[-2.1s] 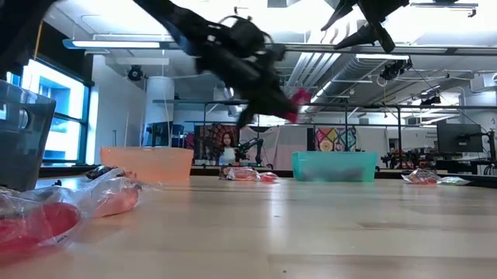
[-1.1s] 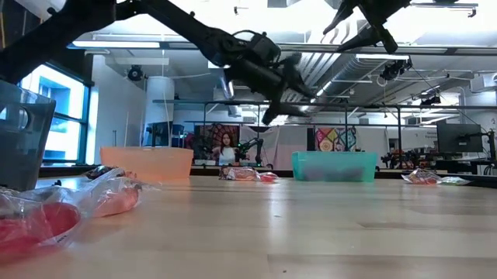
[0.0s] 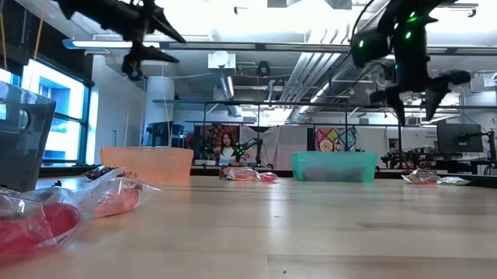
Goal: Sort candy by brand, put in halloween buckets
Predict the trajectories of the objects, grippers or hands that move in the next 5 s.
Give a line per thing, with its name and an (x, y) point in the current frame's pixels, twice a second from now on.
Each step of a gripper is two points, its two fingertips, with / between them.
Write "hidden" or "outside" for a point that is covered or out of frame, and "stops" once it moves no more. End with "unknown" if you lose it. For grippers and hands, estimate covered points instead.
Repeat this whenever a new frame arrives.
shiny brown candy packet: (423, 175) (423, 175) (423, 175) (421, 173) (415, 164) (390, 123) (286, 42) hidden hidden hidden hidden
robot's left gripper: (179, 59)/(186, 43) (153, 36)/(157, 16) (151, 37)/(156, 18) (151, 37)/(156, 18) (151, 40)/(157, 22) (155, 46)/(161, 29) (177, 20)/(179, 1) (178, 11)/outside stops
robot's right gripper: (405, 128)/(428, 124) (411, 160)/(435, 158) (414, 183)/(439, 185) (416, 182)/(430, 183) (407, 170)/(418, 169) (389, 126)/(393, 126) (288, 43)/(290, 48) (201, 14)/(204, 24) outside outside (221, 46)/(227, 88)

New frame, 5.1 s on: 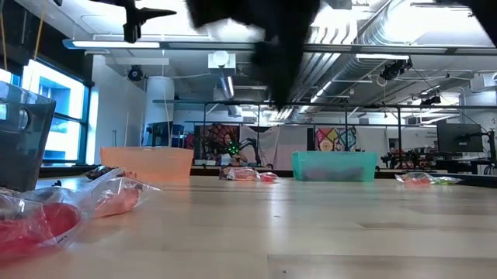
brown candy in clear wrapper: hidden hidden hidden hidden (314, 76) (105, 9) hidden hidden hidden hidden hidden
robot's left gripper: (178, 12)/outside (178, 12)/outside (178, 12)/outside (178, 13)/outside (178, 4)/outside (178, 4)/outside (178, 10)/outside (178, 10)/outside (172, 26)/(174, 6) (176, 51)/(176, 33) (123, 151)/(109, 150)
robot's right gripper: (311, 84)/(297, 116) outside outside outside (259, 43)/(267, 52) outside outside outside (214, 51)/(221, 79) (393, 102)/(383, 121) (397, 105)/(395, 134)

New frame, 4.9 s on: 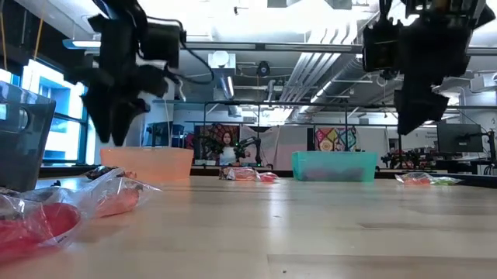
dark candy packet: (102, 173) (102, 173) (97, 173) (96, 170) (69, 116) (24, 27) hidden hidden hidden hidden hidden
robot's left gripper: (119, 146)/(106, 144) (126, 166)/(109, 166) (126, 172)/(111, 173) (116, 172)/(113, 172) (120, 105)/(120, 105) outside outside (24, 13)/outside (220, 112)/(223, 105) (225, 156)/(231, 154) (224, 169)/(230, 168)
robot's right gripper: (405, 102)/(403, 132) (368, 114)/(374, 138) (361, 116)/(370, 139) (359, 117)/(368, 139) (360, 117)/(368, 139) (362, 119)/(367, 139) (362, 119)/(367, 139) (348, 88)/(353, 114) (298, 30)/(304, 57) (296, 41)/(307, 64) (296, 43)/(307, 65)

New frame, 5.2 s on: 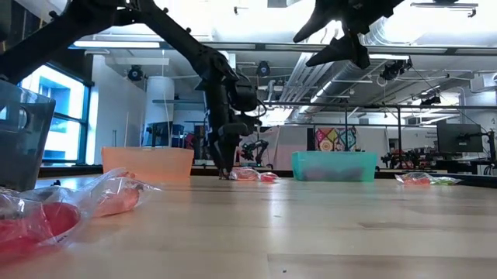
reddish-brown candy packet: (234, 173) (235, 160) (221, 83) hidden hidden hidden hidden hidden hidden hidden hidden
orange candy in clear wrapper: (114, 198) (114, 198) (114, 198) (114, 198) (114, 198) (114, 198) (114, 198) (114, 198) (114, 198) (105, 196) (100, 197)
robot's left gripper: (223, 172)/(229, 172) (227, 167)/(227, 167) (219, 76)/(219, 76) outside outside outside outside (119, 91)/(70, 65) (100, 156)/(53, 137) (82, 193)/(42, 183) (111, 175)/(83, 167)
robot's right gripper: (296, 43)/(307, 65) (296, 44)/(307, 66) (301, 57)/(311, 74) (318, 78)/(326, 92) (307, 11)/(316, 46) outside/(336, 6) outside outside/(382, 2) outside/(381, 21) outside/(378, 28) outside/(375, 31)

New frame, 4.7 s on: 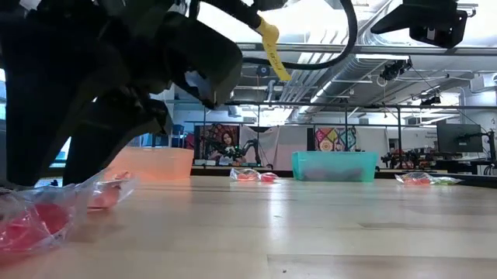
brown candy in clear wrapper: (16, 205) (16, 205) (14, 206) (14, 192) (18, 156) (45, 54) hidden hidden hidden hidden hidden
orange candy in clear wrapper: (99, 195) (101, 198) (95, 196) (91, 196) (88, 197) stops
robot's left gripper: (70, 193)/(27, 184) (108, 168)/(79, 158) (53, 191)/(10, 182) (6, 197)/outside outside (88, 63)/(88, 63) outside outside outside (128, 3)/outside (211, 68)/(216, 45)
robot's right gripper: outside/(377, 29) outside/(375, 31) outside/(373, 31) outside/(373, 31) outside/(373, 31) outside/(373, 32) outside/(373, 34) outside/(373, 34) outside/(376, 33) outside (315, 55)/(334, 80)

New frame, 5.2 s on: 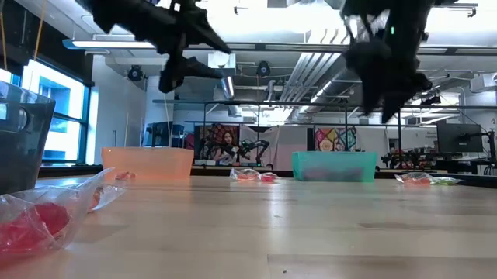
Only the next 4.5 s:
red-orange candy in clear wrapper: (415, 179) (415, 179) (415, 179) (416, 175) (396, 139) (276, 74) (177, 93) (157, 119) (169, 138) hidden
robot's left gripper: (223, 76)/(231, 54) (238, 55)/(244, 34) (231, 38)/(233, 16) (226, 28)/(227, 6) (214, 3)/outside outside outside stops
robot's right gripper: (366, 117)/(383, 124) (402, 159)/(413, 157) (413, 182)/(415, 176) (410, 184)/(410, 182) (404, 152)/(404, 152) (266, 60)/(266, 61) (171, 80)/(171, 80) (158, 115)/(159, 115) (160, 122)/(173, 132) (161, 103)/(176, 121)

